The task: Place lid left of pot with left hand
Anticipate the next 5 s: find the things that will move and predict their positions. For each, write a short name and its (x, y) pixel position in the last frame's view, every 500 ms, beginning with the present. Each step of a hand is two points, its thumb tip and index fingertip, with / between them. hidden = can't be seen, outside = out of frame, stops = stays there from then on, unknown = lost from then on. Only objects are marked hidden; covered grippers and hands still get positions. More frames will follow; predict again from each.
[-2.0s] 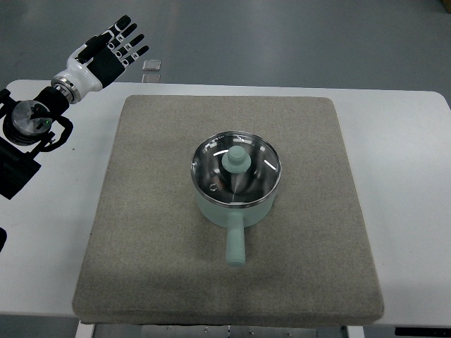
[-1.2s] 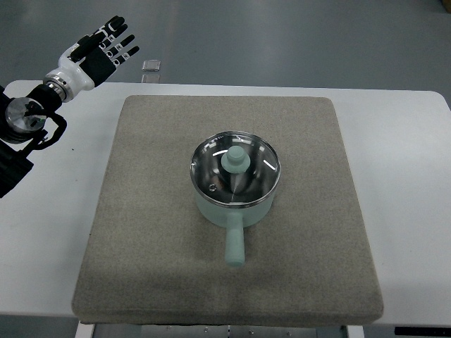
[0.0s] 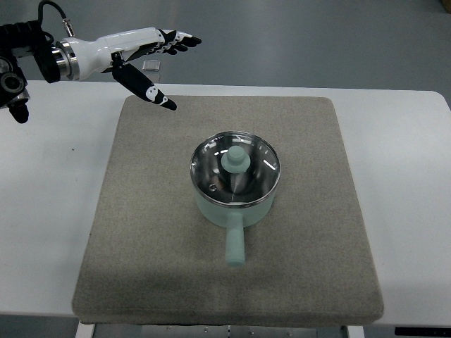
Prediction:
white and black robot hand: (175, 108)/(201, 41) (199, 128)/(250, 77) (216, 142)/(277, 104) (224, 151)/(285, 123) (218, 151)/(274, 129) (214, 161)/(269, 139) (211, 169)/(264, 151) (213, 167)/(258, 152) (216, 166)/(254, 154) (220, 165)/(251, 156) (222, 164)/(248, 158)

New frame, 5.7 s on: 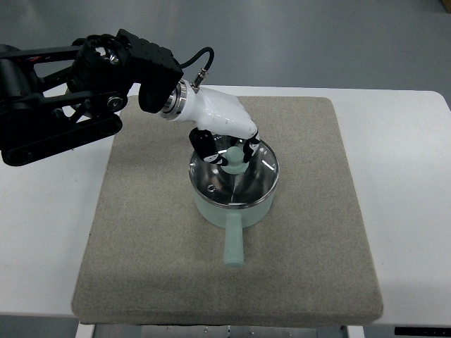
glass lid with mint green knob: (234, 169) (234, 166) (234, 163) (236, 158) (241, 148) (173, 110) (127, 135) (134, 143) (142, 145) (147, 146) (147, 146)
white and black robot hand: (226, 163)/(245, 161) (227, 159)/(245, 157) (227, 154)/(246, 152) (229, 148)/(248, 145) (233, 138)/(252, 135) (166, 101)/(185, 95) (121, 128)/(136, 121) (129, 138)/(142, 131) (133, 139)/(157, 123) (135, 128)/(159, 104) (134, 98)/(141, 68)

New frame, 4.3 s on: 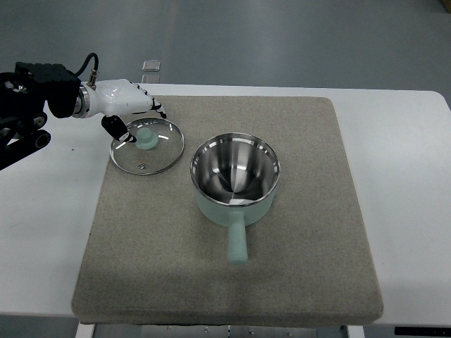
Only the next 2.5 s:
white and black robot hand: (135, 140)/(166, 118) (135, 110)/(148, 82) (134, 79)/(130, 47) (133, 49)/(113, 11) (111, 36)/(106, 6) (90, 23)/(99, 1)

